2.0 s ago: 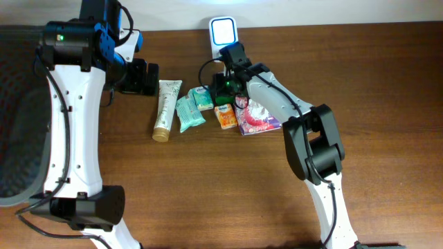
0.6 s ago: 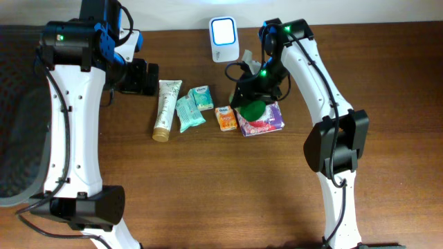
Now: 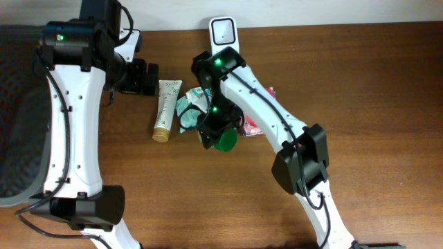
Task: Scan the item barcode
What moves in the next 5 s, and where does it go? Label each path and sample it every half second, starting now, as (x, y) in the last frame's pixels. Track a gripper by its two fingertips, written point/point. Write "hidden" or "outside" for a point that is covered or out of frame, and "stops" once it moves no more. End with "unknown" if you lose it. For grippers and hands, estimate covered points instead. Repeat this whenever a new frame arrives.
jar with green lid: (221, 140) (251, 130) (281, 119) (311, 109) (310, 109) (310, 109) (308, 101) (297, 62) (257, 29) (222, 17) (270, 34)
robot's right gripper: (209, 146)/(221, 137) (213, 105)/(226, 115) (309, 71)/(314, 88) (303, 101)/(308, 123) (328, 67)/(347, 94) (296, 94)/(326, 87) (297, 117)/(325, 111) (296, 101)/(313, 100) (232, 18)/(247, 17) (205, 27)/(220, 25) (329, 25)/(344, 32)

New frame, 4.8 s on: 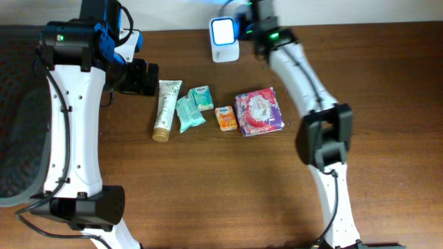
jar with green lid: (244, 21) (308, 54) (373, 87) (425, 113) stops
pink and purple package: (259, 111) (259, 111) (259, 111) (259, 111) (259, 111) (259, 111) (258, 110) (262, 103) (299, 103) (295, 108) (283, 113)
robot's right gripper: (247, 19)/(263, 20) (416, 75)/(426, 89) (428, 96)/(441, 124) (306, 53)/(334, 64) (276, 111)/(296, 115) (266, 116)/(277, 121) (286, 93)/(286, 93) (257, 116)/(270, 116) (317, 90)/(317, 90) (279, 115)/(299, 112) (273, 78)/(309, 77)

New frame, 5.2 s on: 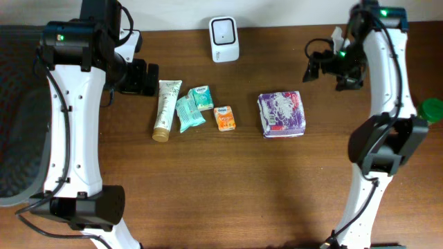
pink and purple package: (282, 114) (274, 90) (274, 74) (281, 68) (287, 70) (285, 95) (284, 104) (261, 63) (231, 32) (267, 20) (364, 51)
robot's right gripper: (303, 81)/(332, 88) (290, 112)/(290, 113) (254, 25)/(254, 25) (246, 25)/(246, 25) (315, 72)/(315, 72) (256, 102)/(281, 99) (300, 85)/(329, 91) (284, 100)/(284, 100) (213, 28)/(213, 28) (263, 30)/(263, 30) (406, 64)/(406, 64)

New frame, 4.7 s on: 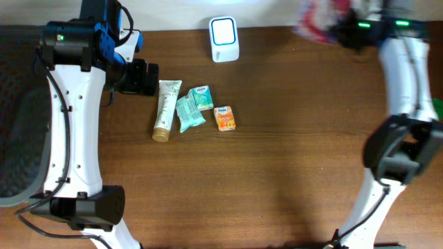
pink and purple package: (321, 19) (385, 67) (408, 82) stops
small orange tissue pack: (224, 118) (224, 118) (224, 118) (224, 118) (225, 119) (238, 113) (256, 115) (257, 122) (254, 124) (248, 110) (243, 68)
robot's right gripper: (340, 34)/(340, 34) (414, 60)/(417, 75) (325, 59)/(342, 77) (223, 116)/(245, 109) (213, 117)/(227, 112) (229, 116)/(229, 115) (258, 117)/(260, 118) (256, 113)/(279, 119) (258, 120)/(264, 121) (251, 112)/(251, 112) (245, 51)/(245, 51)

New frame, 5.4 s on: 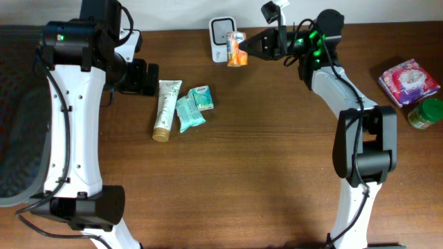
small orange tissue pack: (237, 49) (235, 50) (253, 69) (269, 83) hidden hidden hidden hidden (378, 92) (374, 98) (374, 98)
robot's right gripper: (239, 49)/(239, 49) (238, 49)/(238, 49) (227, 66)/(227, 66) (272, 61)/(272, 61) (238, 25)/(238, 25) (225, 26)/(225, 26) (234, 25)/(234, 25) (354, 40)/(354, 40) (377, 94)/(377, 94) (397, 94)/(401, 98) (277, 63)/(300, 72)

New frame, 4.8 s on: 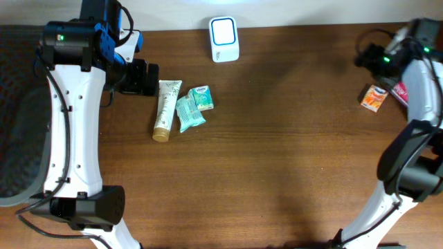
small teal tissue pack: (202, 98) (202, 98) (202, 98) (211, 99) (231, 103) (249, 105) (256, 107) (256, 107) (244, 107) (230, 109) (242, 115)
robot's right gripper: (355, 60)/(376, 75) (212, 86)/(236, 79) (199, 100)/(215, 97) (204, 101)/(204, 101) (230, 89)/(230, 89) (269, 105)/(277, 109) (234, 99)/(262, 93) (242, 103)/(252, 101) (253, 106)/(253, 106) (226, 99)/(226, 99) (263, 110)/(270, 113)

